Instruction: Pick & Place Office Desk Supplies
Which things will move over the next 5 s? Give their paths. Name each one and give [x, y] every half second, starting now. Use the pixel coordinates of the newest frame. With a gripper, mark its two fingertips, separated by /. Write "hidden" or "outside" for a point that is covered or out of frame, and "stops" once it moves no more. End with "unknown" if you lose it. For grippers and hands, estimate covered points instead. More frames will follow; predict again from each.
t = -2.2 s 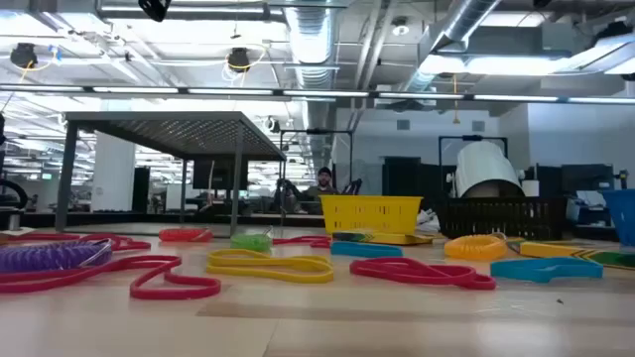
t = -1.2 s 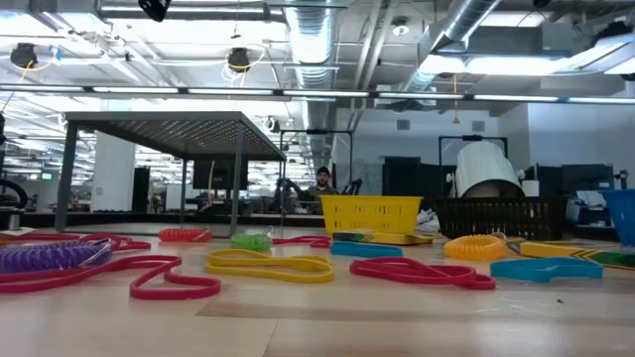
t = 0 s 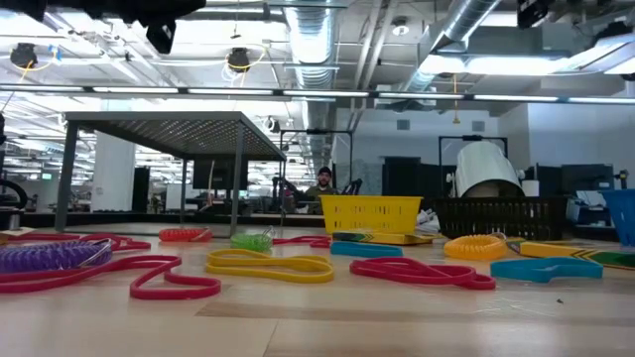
robot's left gripper: [205, 3]/[204, 1] [202, 16]/[201, 15] [217, 29]/[217, 27] [218, 31]/[217, 30] [215, 20]/[215, 19] [201, 35]/[201, 34] [165, 31]/[164, 30] [166, 35]/[165, 33] [170, 32]/[169, 31] [167, 16]/[166, 14] [169, 16]/[168, 15]
robot's right gripper: outside outside outside outside outside [510, 10]/[507, 13] [455, 53]/[452, 58] [454, 92]/[449, 97] [480, 142]/[461, 151] [493, 237]/[469, 233] [486, 245]/[467, 240]

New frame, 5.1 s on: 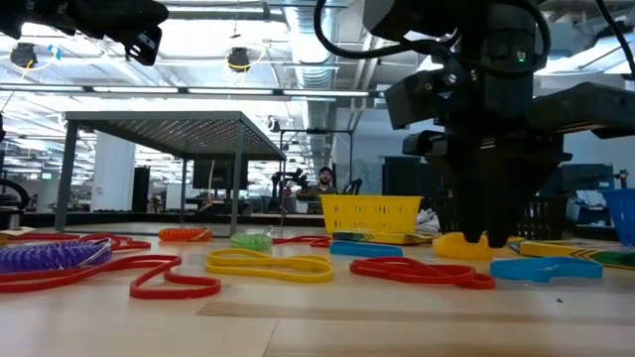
orange spiral coil keychain: [469, 246] [476, 248] [475, 249] [474, 207] [480, 103] [586, 89] hidden hidden hidden hidden hidden
robot's left gripper: [169, 16]/[168, 15] [169, 16]/[168, 15] [169, 17]/[168, 15] [169, 16]/[168, 15] [171, 9]/[170, 7] outside outside outside outside outside outside
robot's right gripper: [493, 245]/[474, 241] [498, 246]/[473, 242] [498, 281]/[480, 275] [454, 209]/[454, 209] [462, 101]/[462, 102] [566, 84]/[566, 84] outside outside outside outside outside

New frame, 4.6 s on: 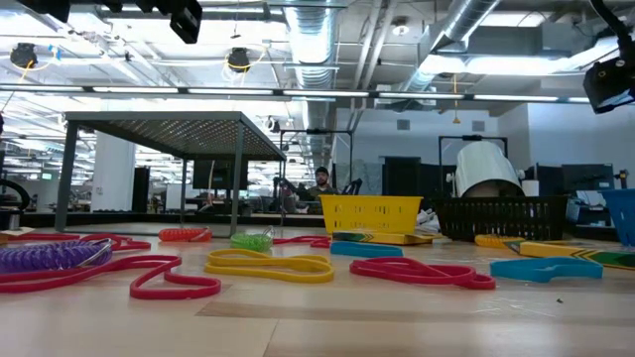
blue rubber band: [547, 269] [547, 269] [547, 269] [547, 269] [547, 265] [533, 257] [524, 265] [524, 265] [525, 265] [519, 238] [500, 169]
robot's right gripper: outside outside [533, 113]/[525, 129] [545, 187]/[529, 197] [572, 278]/[550, 275] [533, 244]/[516, 241] [529, 231]/[514, 230] [508, 230]/[495, 228] [524, 276]/[509, 270] [520, 274]/[519, 274] [503, 200]/[503, 200]

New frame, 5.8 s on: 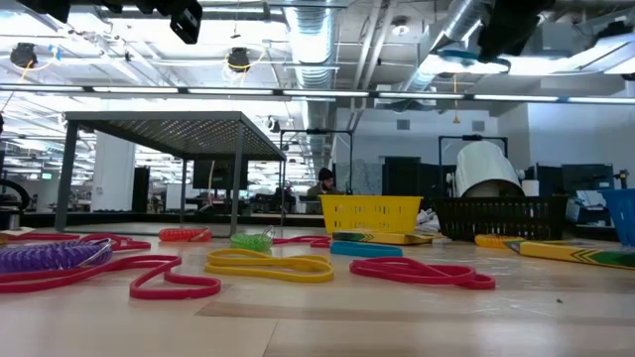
blue rubber band: [471, 60] [489, 117] [504, 170] [502, 202] [494, 194] [496, 191] [502, 184] [501, 190] hidden hidden hidden
robot's left gripper: outside outside outside outside [233, 5]/[232, 3] [233, 13]/[230, 4] [229, 7]/outside [228, 4]/outside [228, 4]/outside outside [193, 41]/[174, 23]
robot's right gripper: [483, 64]/[483, 64] [511, 109]/[511, 109] [506, 167]/[506, 167] [506, 204]/[506, 204] [496, 190]/[497, 191] [500, 190]/[501, 194] [510, 190]/[513, 194] [508, 184]/[509, 192] [503, 187]/[508, 192] [506, 183]/[509, 189] [472, 150]/[473, 159]

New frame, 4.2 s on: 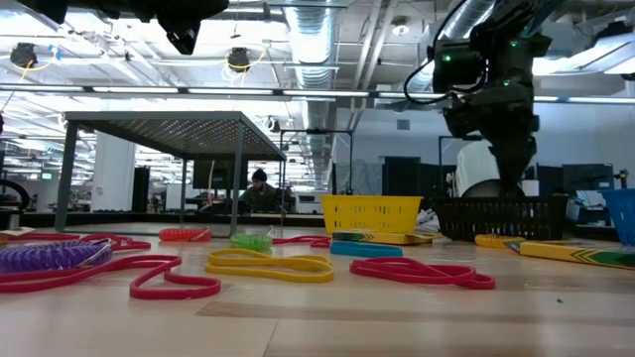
robot's left gripper: [228, 4]/outside [218, 12]/outside [174, 72]/[157, 58] [94, 136]/[75, 131] [43, 186]/[17, 186] [59, 200]/[46, 202] [38, 208]/[24, 211] outside outside outside outside
robot's right gripper: [504, 186]/[509, 192] [494, 170]/[496, 178] [464, 144]/[465, 153] [466, 140]/[465, 148] [469, 141]/[466, 148] [465, 140]/[462, 147] [464, 139]/[460, 146] [470, 134]/[465, 142] stops

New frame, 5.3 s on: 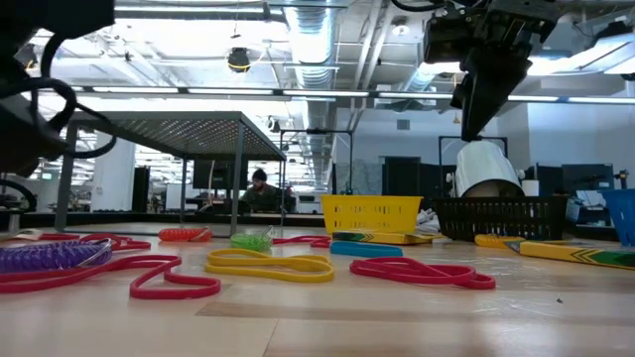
flat yellow cardboard box: [14, 238] [30, 244] stops
red rubber band: [82, 241] [97, 245] stops
robot's left gripper: outside outside outside outside [16, 205]/outside [104, 194]/[82, 190] [123, 218]/[97, 217] [124, 223]/[98, 223] stops
robot's right gripper: [471, 132]/[466, 140] [466, 115]/[459, 127] [403, 31]/[398, 55] [407, 31]/[401, 55] [408, 33]/[403, 56] [413, 38]/[407, 61] stops

